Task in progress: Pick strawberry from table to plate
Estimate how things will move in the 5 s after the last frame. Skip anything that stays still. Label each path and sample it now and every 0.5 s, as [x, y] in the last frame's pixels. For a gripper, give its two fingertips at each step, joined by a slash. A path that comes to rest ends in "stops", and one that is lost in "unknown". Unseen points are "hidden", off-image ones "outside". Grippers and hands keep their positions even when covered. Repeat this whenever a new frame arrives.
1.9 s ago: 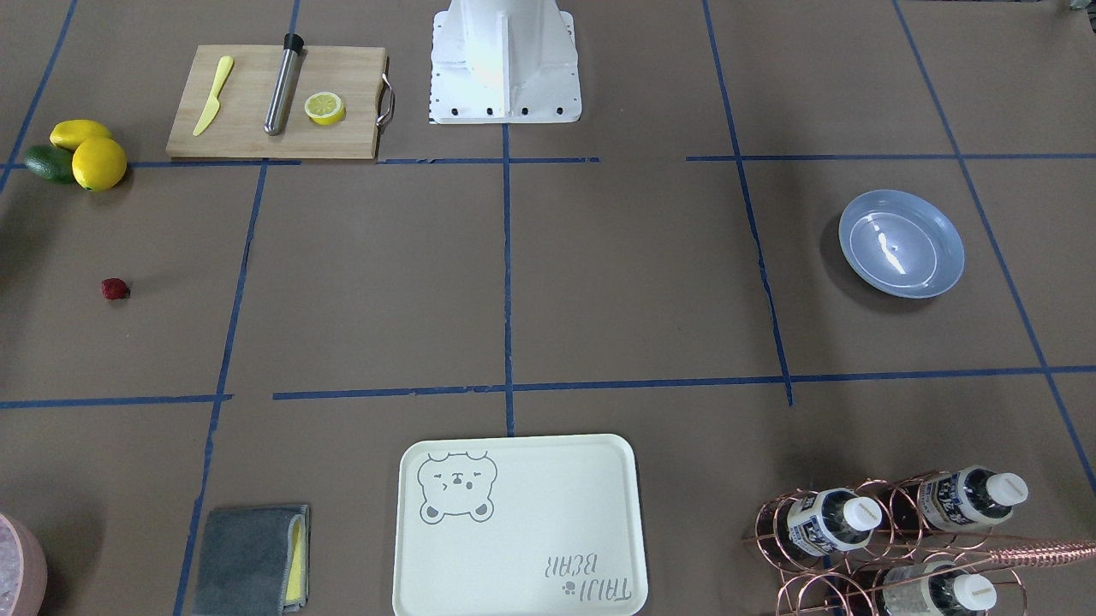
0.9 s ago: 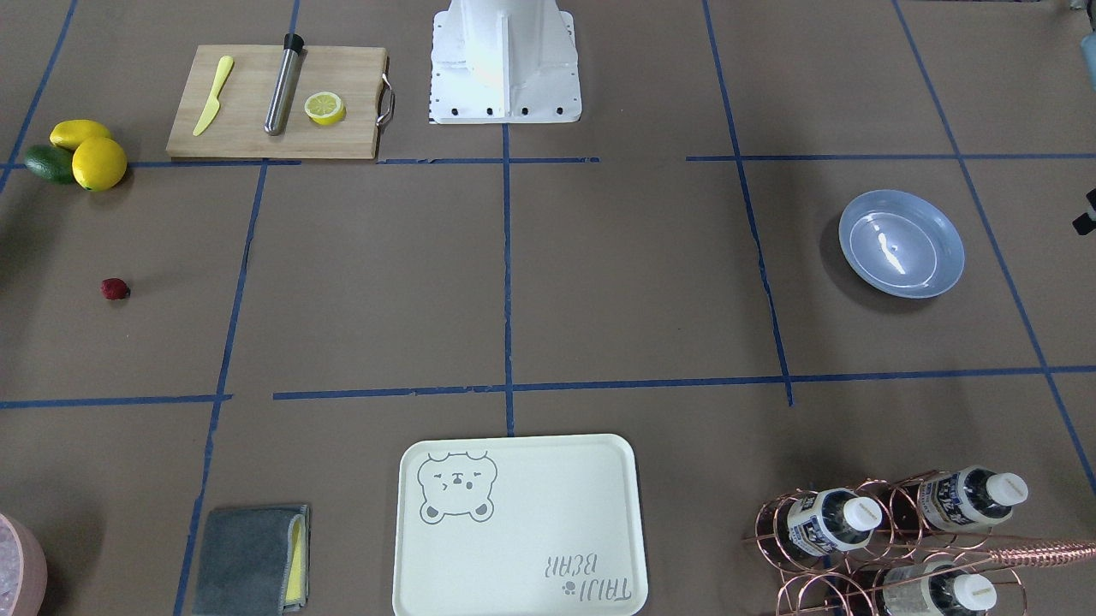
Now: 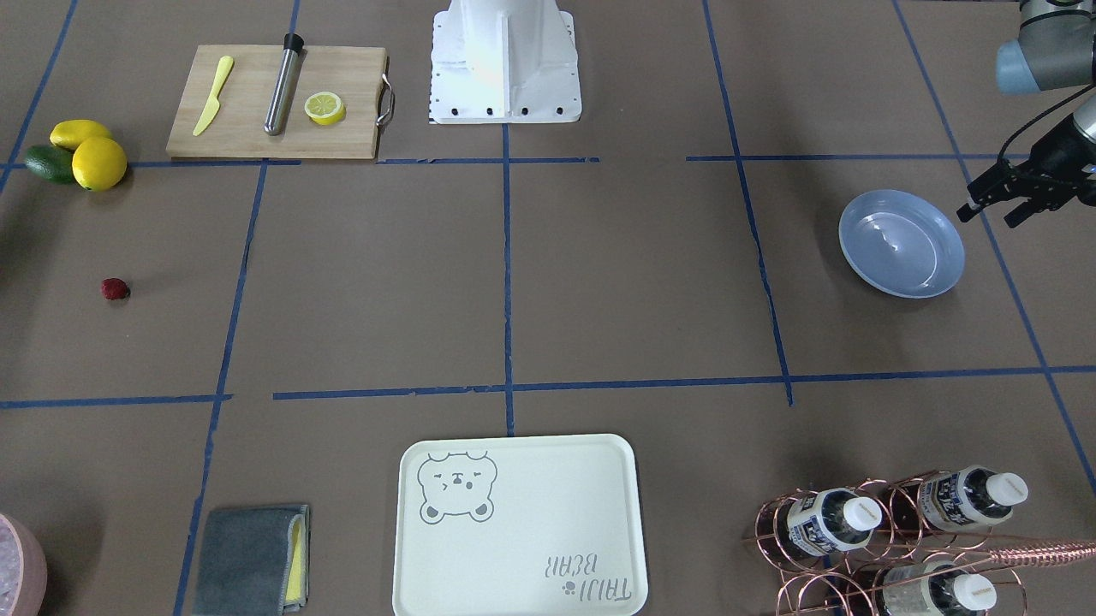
blue plate: [901, 243] [901, 243] [898, 244] [896, 244] [889, 242] [826, 234] [684, 244] [543, 255] [508, 244] [496, 244] [495, 247]
robot's left gripper: [1007, 224]/[961, 218] [994, 237]/[947, 233] [976, 243]/[930, 241] [961, 246]/[926, 243] [943, 244]/[938, 243] [918, 238]/[915, 237] [787, 272]/[784, 272] [604, 240]/[601, 240] [564, 229]/[562, 229] [571, 229]/[553, 232] [621, 244]/[571, 250]
robot's right gripper: outside outside outside outside outside outside outside outside outside [39, 322]/outside [107, 308]/[42, 311]

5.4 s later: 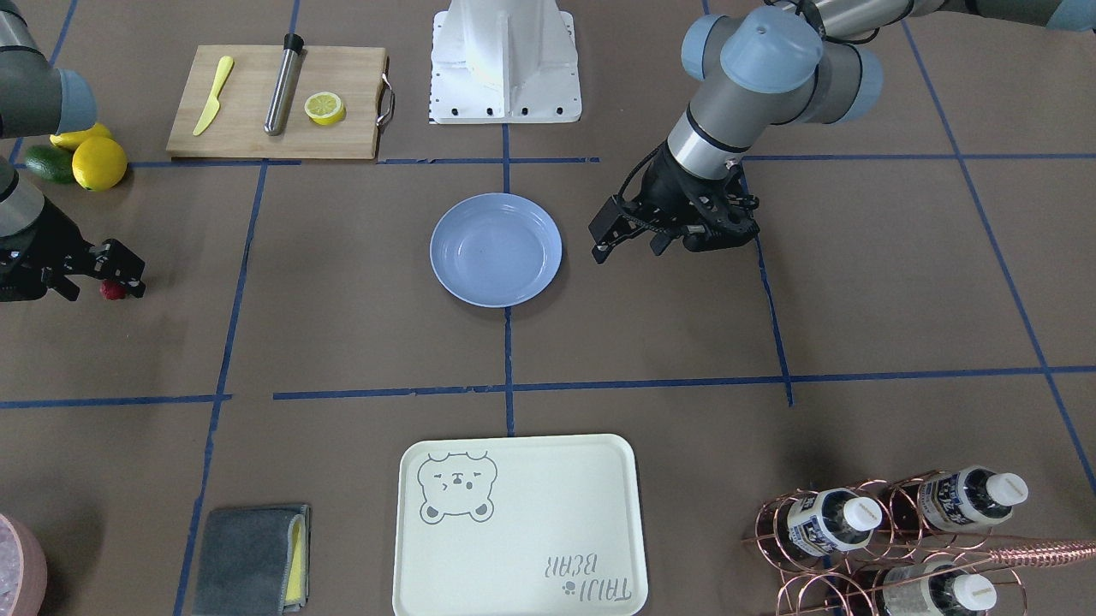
red strawberry: [115, 289] [118, 288] [121, 288] [194, 279] [303, 265] [413, 252] [467, 248] [493, 248] stops
robot's left gripper: [652, 251]/[599, 258] [663, 256]/[609, 263] [676, 261]/[623, 269] [740, 277]/[683, 282] [859, 292]/[797, 291] [989, 297]/[918, 291] [1033, 298]/[961, 291] [1039, 298]/[966, 292] [1042, 298]/[969, 292] [1053, 297]/[980, 291] outside/[1036, 271]
robot's right gripper: [140, 294]/[78, 297] [138, 290]/[91, 291] [130, 291]/[109, 292] [183, 295]/[162, 298] [343, 288]/[322, 291] [440, 258]/[420, 261] [488, 254]/[469, 257] [504, 252]/[484, 254] [528, 243]/[481, 248] [482, 237]/[418, 241] [291, 260]/[213, 271]

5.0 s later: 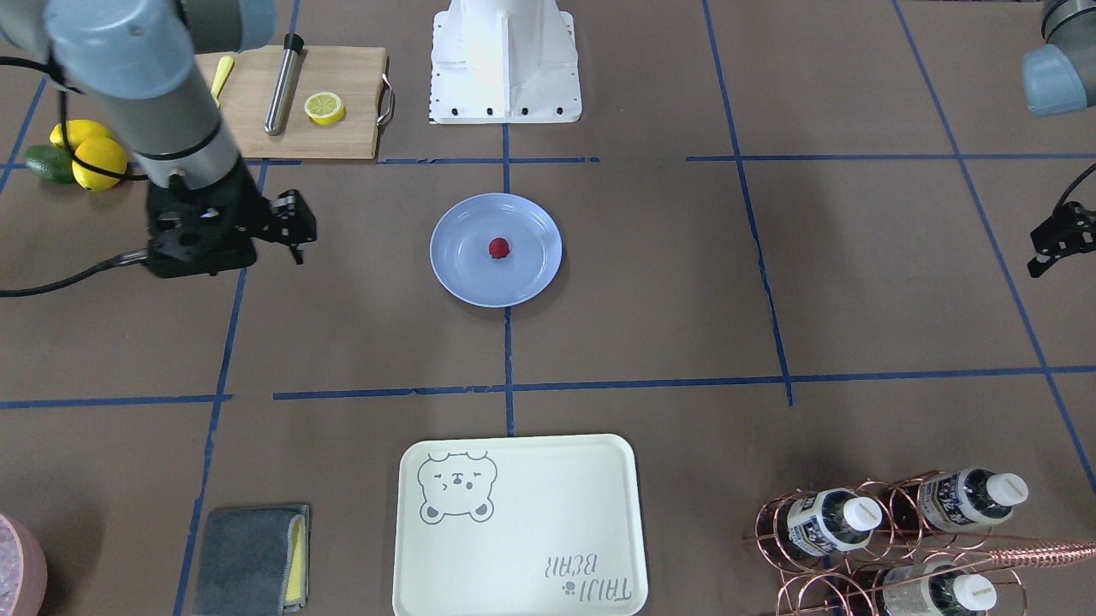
robot's left gripper: outside/[1033, 272] outside outside outside outside outside outside stops
robot's right gripper: [300, 259]/[222, 269] [31, 278]/outside outside outside outside outside stops

